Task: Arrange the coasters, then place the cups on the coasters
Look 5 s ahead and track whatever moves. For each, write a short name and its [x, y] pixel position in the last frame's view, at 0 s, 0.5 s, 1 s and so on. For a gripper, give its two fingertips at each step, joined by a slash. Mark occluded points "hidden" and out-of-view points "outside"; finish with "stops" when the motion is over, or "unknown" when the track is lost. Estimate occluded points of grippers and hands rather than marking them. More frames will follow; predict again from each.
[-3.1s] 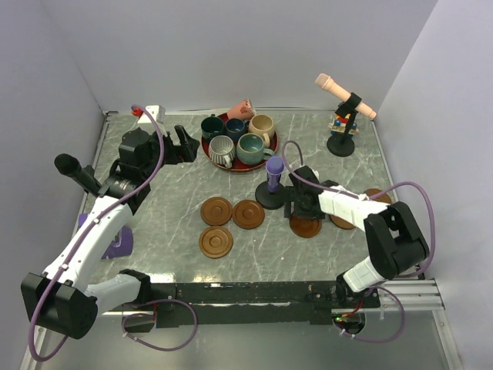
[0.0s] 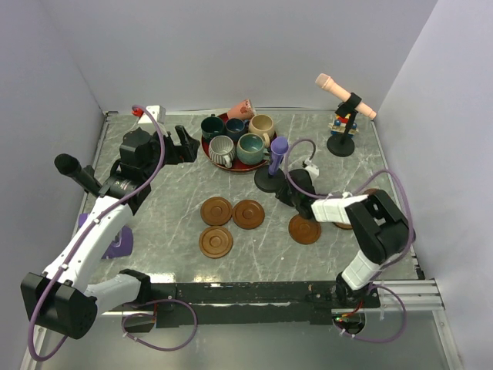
brown wooden coaster: [304, 229] [304, 229] [304, 229] [300, 230] [289, 239] [275, 247] [263, 249] [255, 247] [251, 245] stops
robot's right gripper: [278, 191]/[283, 193] [294, 206]/[300, 208] [298, 227]/[305, 229] [292, 230]/[299, 232] [283, 240]/[289, 241] [266, 251]/[272, 251] [254, 250]/[259, 251] [246, 247]/[250, 247] [242, 243]/[246, 243] [240, 240]/[245, 240] [240, 238]/[244, 238]

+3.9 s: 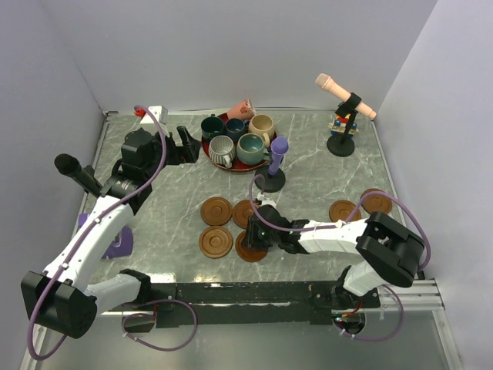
brown wooden coaster: [344, 214] [344, 214] [344, 214] [344, 214] [344, 214] [344, 214] [344, 214] [344, 214] [344, 214] [344, 214] [333, 213]
robot's right gripper: [242, 244]/[247, 244] [240, 241]/[245, 241] [240, 238]/[244, 238] [240, 236]/[244, 236] [240, 235]/[245, 234] [238, 226]/[247, 225] [307, 194]/[319, 198] [334, 206]/[345, 212] [335, 200]/[345, 207] [331, 203]/[342, 211] [319, 204]/[328, 209]

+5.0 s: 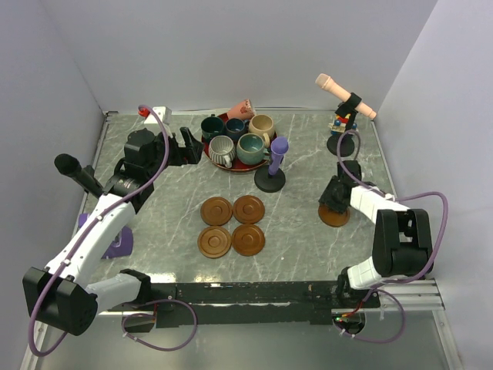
brown wooden coaster: [334, 213] [314, 218] [292, 222] [282, 218] [281, 217] [281, 217] [281, 216] [281, 213] [280, 209] stops
robot's right gripper: [321, 204]/[330, 209] [299, 211]/[309, 215] [282, 217]/[288, 219] [272, 211]/[278, 213] [270, 201]/[284, 204] [286, 225]/[303, 227] [286, 234]/[298, 235] [281, 228]/[291, 229] [277, 224]/[286, 224] [276, 223]/[285, 223] [279, 224]/[292, 224]

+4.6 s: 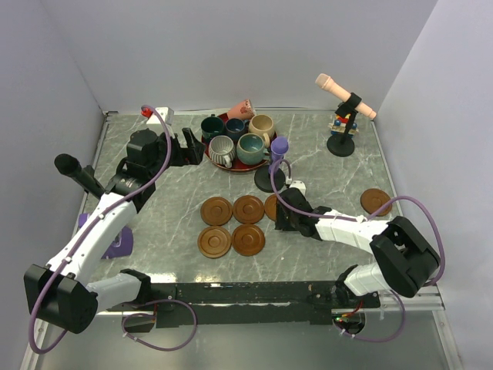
brown wooden coaster: [376, 202] [376, 202] [376, 202] [376, 202] [376, 202] [374, 201] [366, 199] [346, 196] [327, 200] stops
robot's right gripper: [276, 223]/[285, 223] [282, 222]/[297, 222] [332, 191]/[349, 199] [359, 180]/[376, 189] [357, 189]/[374, 199] [355, 190]/[371, 200] [345, 189]/[357, 194] [323, 192]/[336, 196] [305, 198]/[321, 201] [315, 181]/[334, 186] [308, 200]/[322, 203]

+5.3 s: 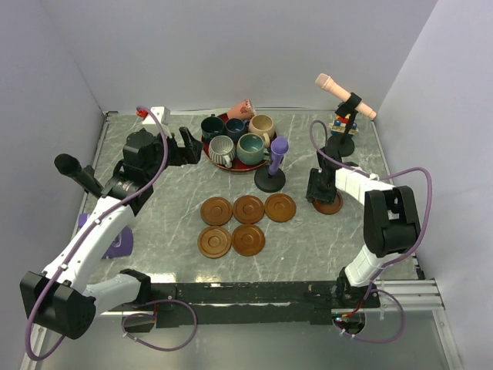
brown wooden coaster: [327, 200] [327, 201] [326, 204] [325, 210] [324, 220] [319, 225] [316, 230] [312, 237] [307, 244] [302, 251] [293, 250]
robot's right gripper: [309, 201]/[321, 203] [310, 199]/[324, 201] [309, 201]/[323, 203] [309, 208]/[321, 210] [308, 219]/[319, 221] [302, 225]/[314, 227] [299, 230]/[311, 231] [295, 237]/[307, 238] [291, 244]/[303, 244] [284, 253]/[296, 253] [279, 253]/[289, 253]

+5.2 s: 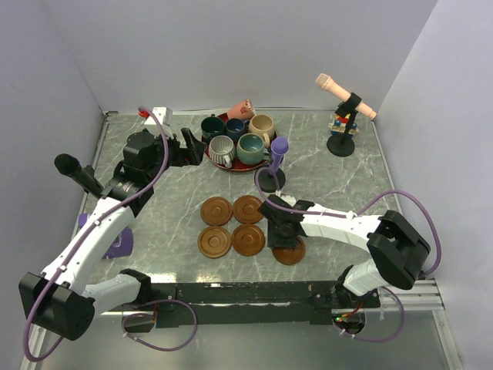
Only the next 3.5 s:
brown wooden coaster: [288, 248] [280, 241] stops
robot's right gripper: [272, 246]/[283, 247] [264, 237]/[275, 238] [266, 236]/[279, 237] [271, 251]/[296, 251] [272, 255]/[297, 256] [275, 254]/[299, 256] [273, 243]/[299, 244] [287, 204]/[307, 206]

